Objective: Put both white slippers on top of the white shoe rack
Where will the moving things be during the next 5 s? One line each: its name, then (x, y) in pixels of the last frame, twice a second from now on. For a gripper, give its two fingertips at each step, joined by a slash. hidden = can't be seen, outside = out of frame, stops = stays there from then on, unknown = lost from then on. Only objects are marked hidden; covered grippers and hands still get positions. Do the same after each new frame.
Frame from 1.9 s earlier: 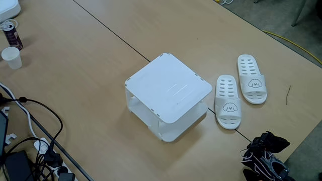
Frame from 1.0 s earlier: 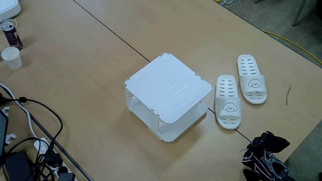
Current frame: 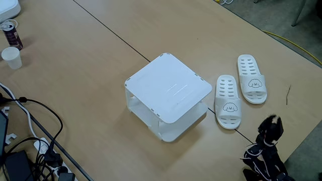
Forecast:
white slipper with dog print: (228, 102) (228, 102) (228, 102) (228, 102) (228, 102) (228, 102) (228, 101) (229, 100) (228, 77) (210, 59) (187, 65)
gripper: (276, 112)/(276, 112) (235, 80)/(234, 80) (224, 113)/(224, 116) (219, 115)/(220, 120) (227, 110)/(225, 116) (230, 110)/(228, 117) (231, 104)/(229, 111) (231, 104)/(231, 106) (230, 82)/(230, 82) (222, 60)/(222, 60) (186, 81)/(186, 81)

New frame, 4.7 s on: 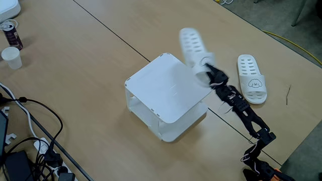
white slipper with dog print: (198, 57) (180, 71) (162, 84) (154, 92) stops
gripper: (206, 65)/(205, 66) (178, 87)/(178, 87) (169, 91)/(169, 92) (168, 92)/(168, 93) (168, 92)/(167, 99) (176, 91)/(175, 98) (188, 91)/(186, 97) (250, 78)/(246, 84) (264, 92)/(260, 97) (263, 89)/(258, 95) (262, 86)/(257, 92)

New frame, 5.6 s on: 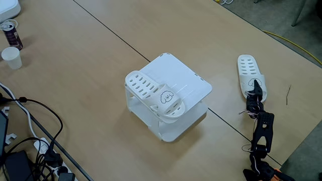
white slipper with dog print: (252, 79) (250, 72) (247, 65) (240, 60) (212, 65) (184, 69) (180, 72) (176, 74) (174, 75) stops
gripper: (256, 81)/(252, 86) (260, 82)/(257, 85) (259, 81)/(258, 82) (249, 62)/(248, 63) (214, 64)/(214, 64) (199, 72)/(199, 72) (196, 74)/(196, 74) (194, 75)/(194, 76) (192, 76)/(192, 77) (192, 76)/(191, 80) (189, 78)/(187, 83)

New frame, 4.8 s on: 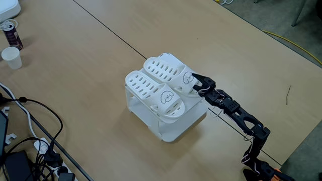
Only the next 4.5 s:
gripper: (192, 75)/(191, 81) (187, 78)/(185, 84) (193, 80)/(192, 86) (196, 81)/(195, 87) (214, 89)/(214, 89) (240, 103)/(239, 103) (279, 130)/(278, 129) (288, 139)/(287, 138) stops

